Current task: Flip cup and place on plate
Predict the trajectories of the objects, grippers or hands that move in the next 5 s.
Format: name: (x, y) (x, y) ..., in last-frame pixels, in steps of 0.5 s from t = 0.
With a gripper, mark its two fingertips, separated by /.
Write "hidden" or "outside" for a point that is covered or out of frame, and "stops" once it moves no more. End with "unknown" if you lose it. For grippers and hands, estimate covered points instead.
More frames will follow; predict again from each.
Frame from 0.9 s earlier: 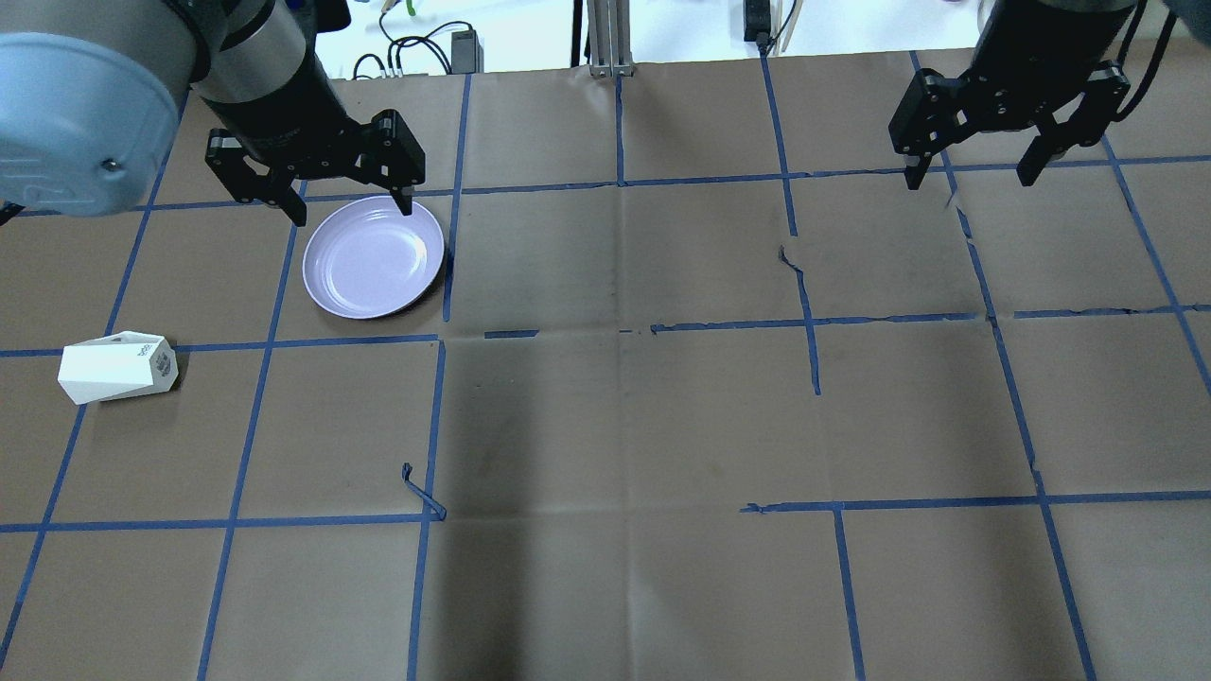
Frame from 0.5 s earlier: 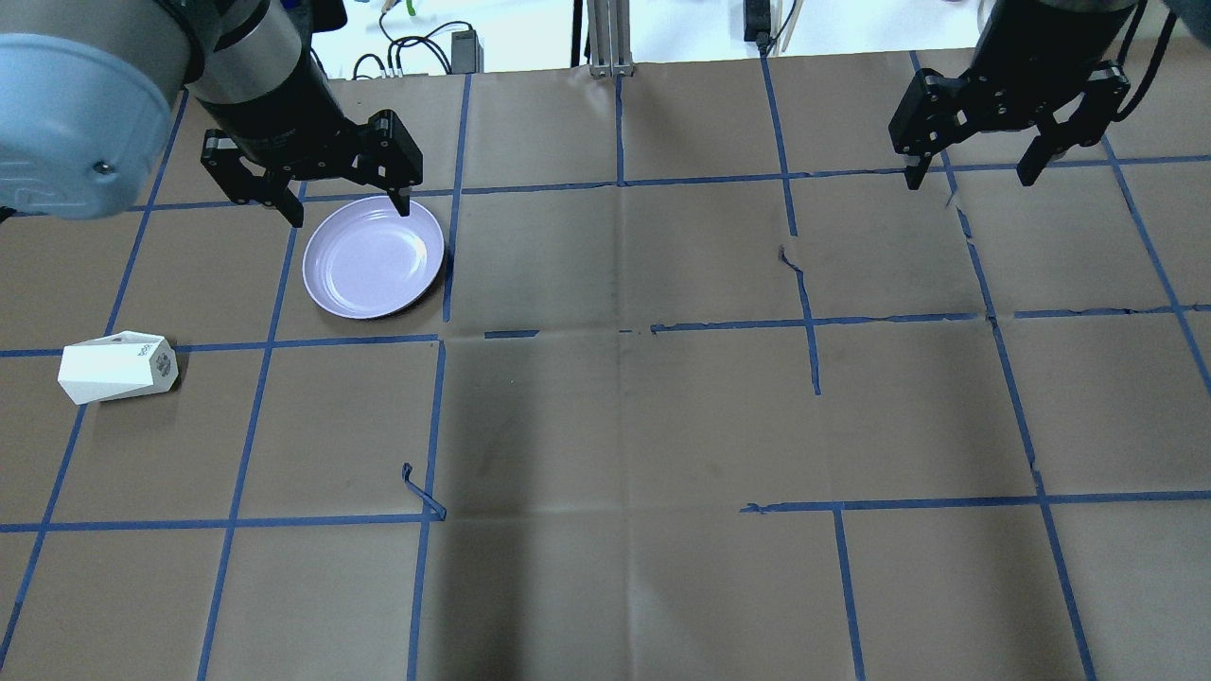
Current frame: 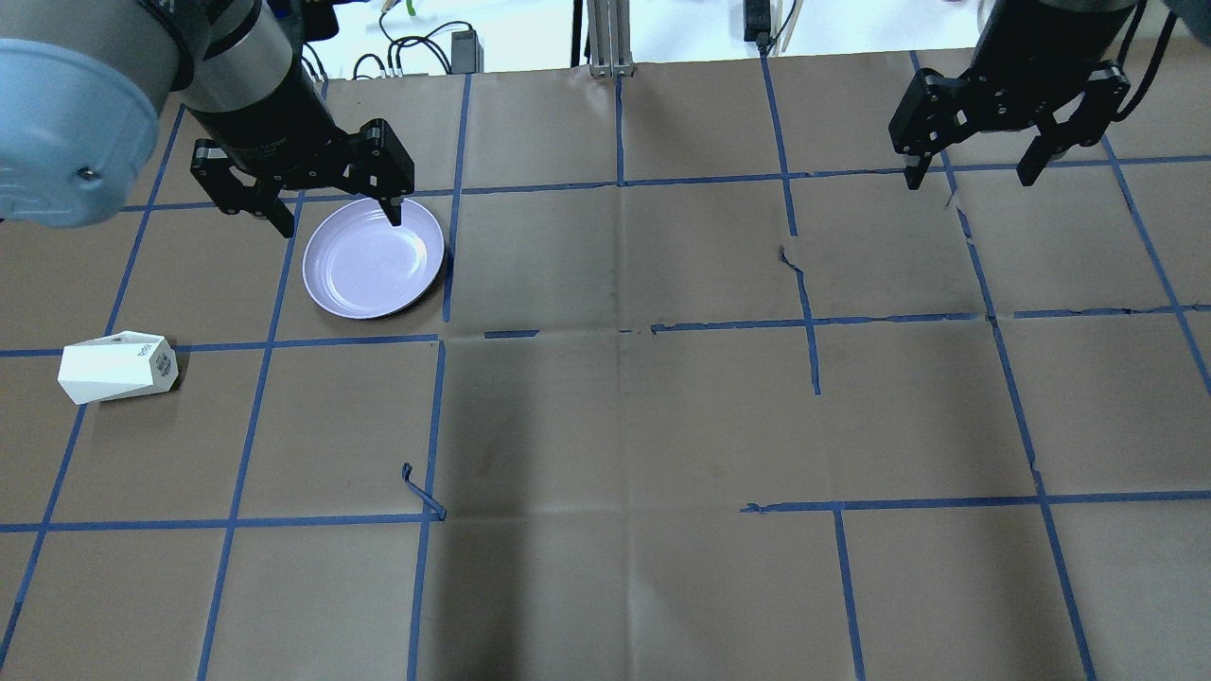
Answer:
robot's left gripper: (294, 226)/(391, 215) (144, 232)/(242, 219) outside outside outside outside (19, 377)/(3, 357) (66, 376)/(41, 356) (95, 370)/(69, 348) (102, 343)/(82, 325) (103, 339)/(99, 336)

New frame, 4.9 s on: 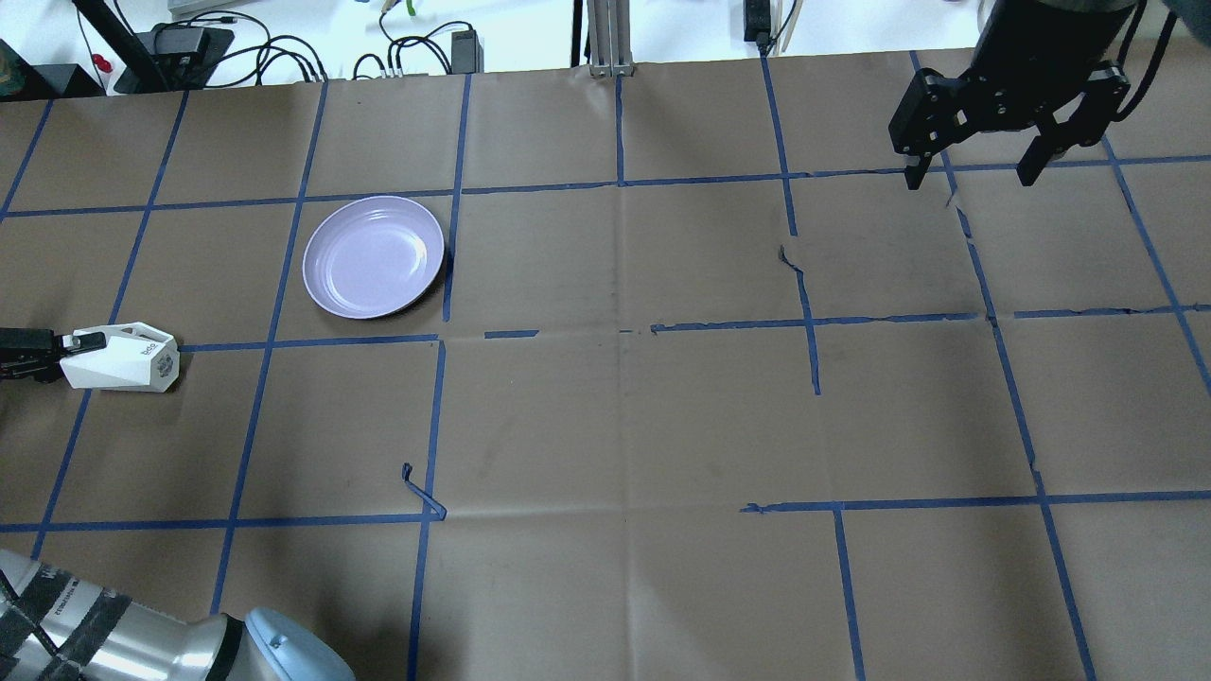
white faceted cup: (121, 358) (78, 323) (34, 288) (68, 245) (162, 195) (251, 155) (291, 193) (332, 230) (360, 255) stops
robot's left gripper: (106, 341)/(100, 335) (64, 316)/(61, 313) outside (16, 200)/(16, 195) (145, 148)/(149, 145) (290, 129)/(296, 128) (346, 169)/(351, 168) (372, 219)/(377, 219) (380, 238)/(384, 238) (361, 240)/(401, 235) (318, 227)/(394, 220)

